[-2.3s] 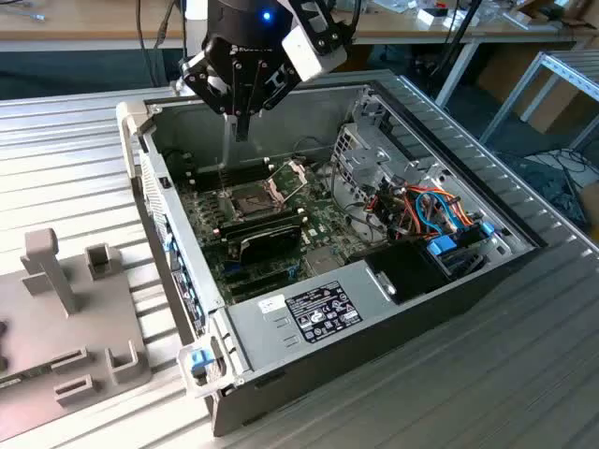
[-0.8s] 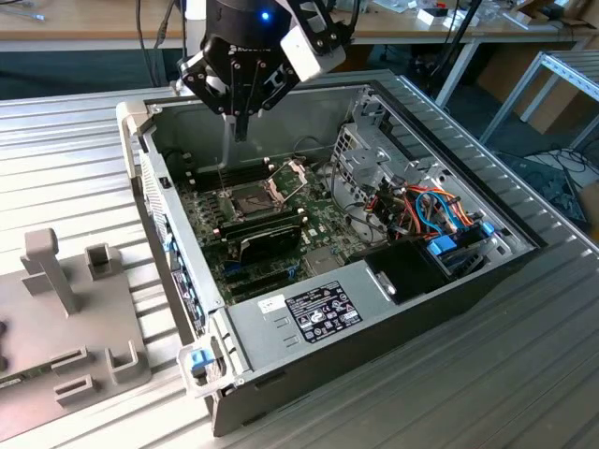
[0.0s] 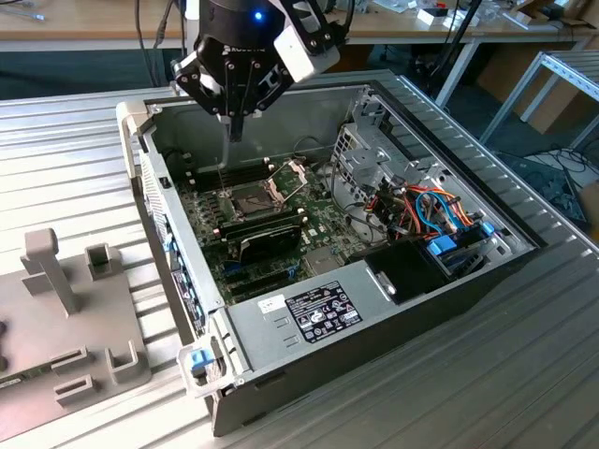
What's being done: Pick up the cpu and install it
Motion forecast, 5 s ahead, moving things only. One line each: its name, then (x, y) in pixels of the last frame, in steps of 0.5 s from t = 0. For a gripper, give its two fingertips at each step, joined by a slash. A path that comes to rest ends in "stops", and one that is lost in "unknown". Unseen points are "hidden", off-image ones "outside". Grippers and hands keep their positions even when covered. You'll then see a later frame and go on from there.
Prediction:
gripper: (231, 137)/(230, 137) (225, 138)/(224, 138) (218, 139)/(218, 139) (207, 140)/(207, 141) (194, 142)/(194, 142) (183, 144)/(182, 144) (167, 146)/(167, 146) (153, 148)/(152, 148) (130, 151)/(129, 151) (106, 154)/(106, 154) (87, 156)/(86, 157)

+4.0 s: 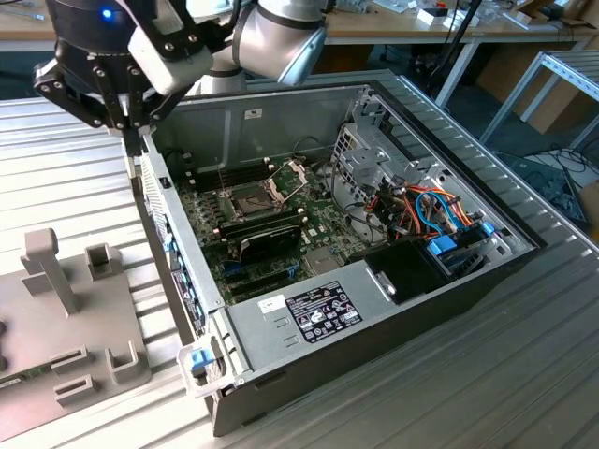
gripper: (130, 151)/(129, 151) (106, 154)/(106, 154) (87, 156)/(86, 157) (73, 158)/(72, 158) (61, 160)/(60, 161) (58, 161)/(58, 161) (54, 162)/(53, 162) (47, 163)/(46, 163) (29, 167)/(28, 167) (11, 171)/(10, 171) outside

